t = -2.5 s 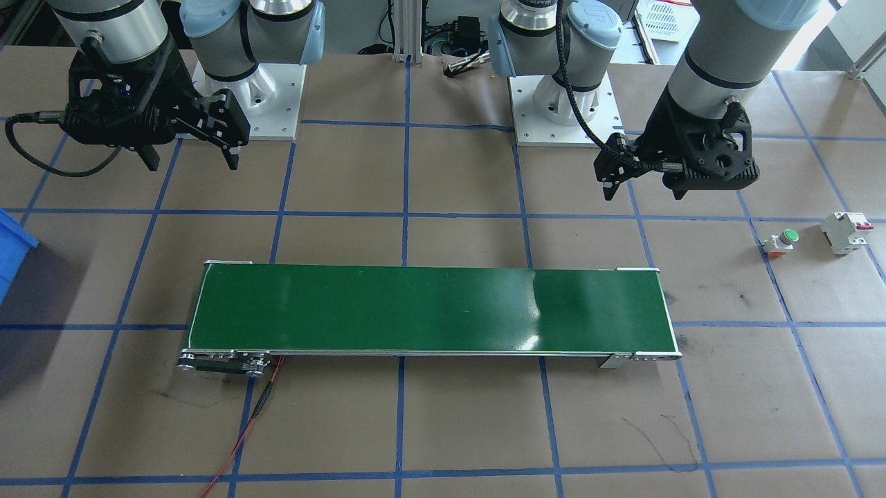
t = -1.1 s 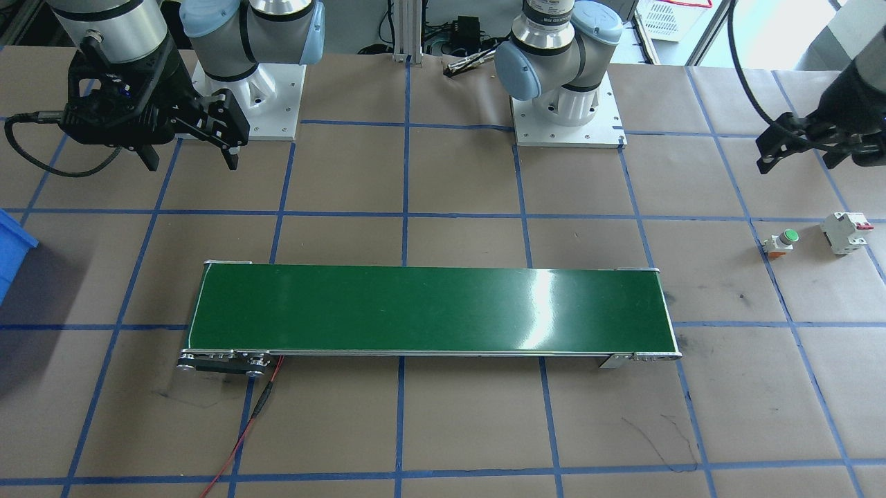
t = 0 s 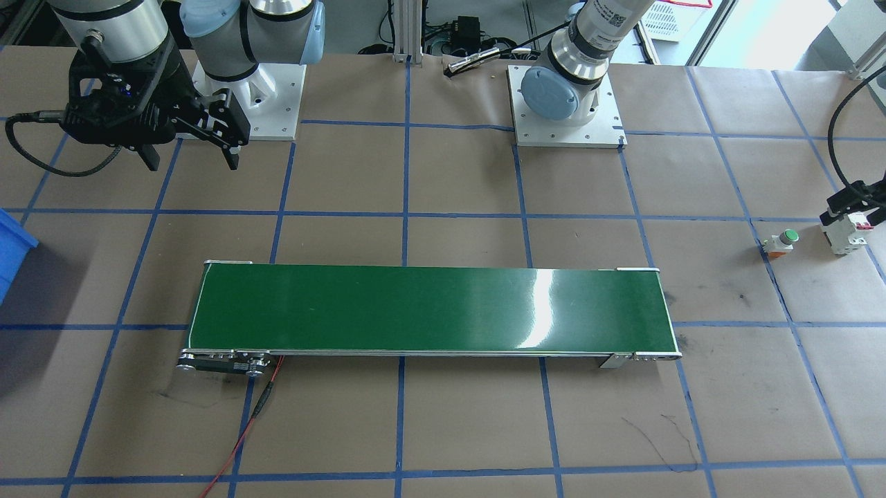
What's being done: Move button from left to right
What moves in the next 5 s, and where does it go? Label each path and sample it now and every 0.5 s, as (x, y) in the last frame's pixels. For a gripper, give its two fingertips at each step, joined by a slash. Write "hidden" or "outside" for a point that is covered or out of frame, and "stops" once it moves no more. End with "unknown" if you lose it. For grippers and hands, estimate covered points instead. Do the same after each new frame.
green push button with white and orange base: (779, 245) (779, 245) (779, 245) (781, 245) (786, 244) (791, 244) (762, 256) (726, 272) (692, 287) (681, 297) (669, 307)
right gripper: (825, 223)/(875, 224) (804, 232)/(845, 232) (783, 241)/(815, 239) (770, 248)/(795, 245) (774, 248)/(800, 245) (779, 249)/(805, 245) (749, 261)/(776, 258) (712, 275)/(741, 274) (677, 289)/(708, 289) (667, 298)/(696, 298) (656, 308)/(684, 307)

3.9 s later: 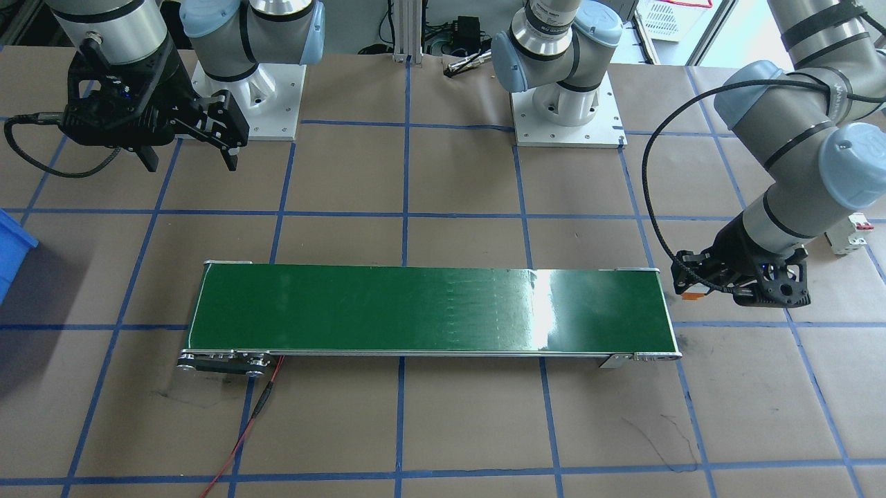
green push button with white and orange base: (694, 286) (682, 296) (670, 306) (654, 312) (625, 311) (596, 310) (566, 310) (534, 309) (503, 309) (471, 308) (438, 308)
left gripper: (233, 170)/(152, 170) (233, 170)/(153, 170) (233, 169)/(153, 170) (233, 169)/(154, 171) (234, 171)/(155, 173) (235, 172)/(156, 175) (241, 195)/(167, 200) (251, 235)/(185, 244) (260, 274)/(202, 287) (250, 286)/(190, 296) (244, 293)/(184, 297)
right gripper: (678, 288)/(709, 288) (668, 297)/(697, 297) (657, 307)/(685, 306) (644, 305)/(676, 304) (625, 275)/(672, 275) (606, 245)/(669, 246) (602, 223)/(670, 223) (608, 206)/(676, 204) (614, 189)/(682, 185) stops

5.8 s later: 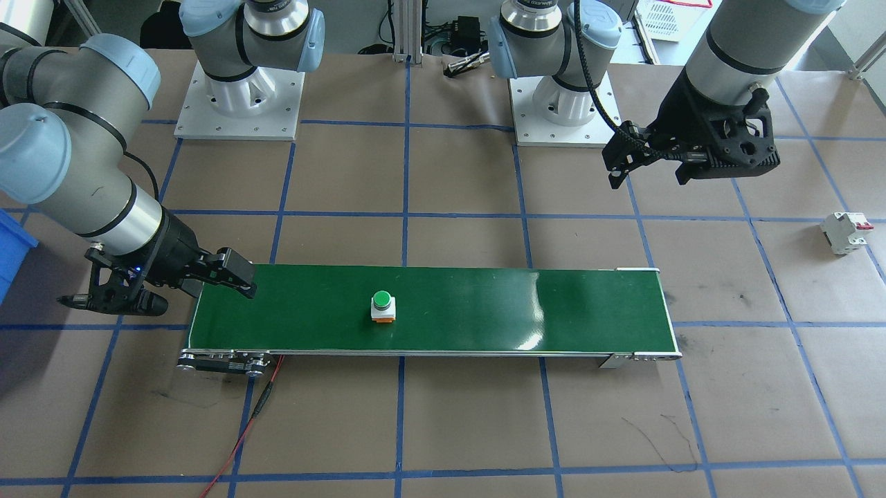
green push button with white and orange base: (383, 307) (350, 307) (321, 307) (296, 307) (267, 307) (148, 312) hidden hidden hidden hidden hidden
left gripper: (252, 296)/(194, 296) (289, 297)/(235, 295) (304, 299)/(256, 298) (297, 302)/(257, 305) (285, 304)/(253, 311) (167, 307)/(132, 315) outside outside outside outside outside

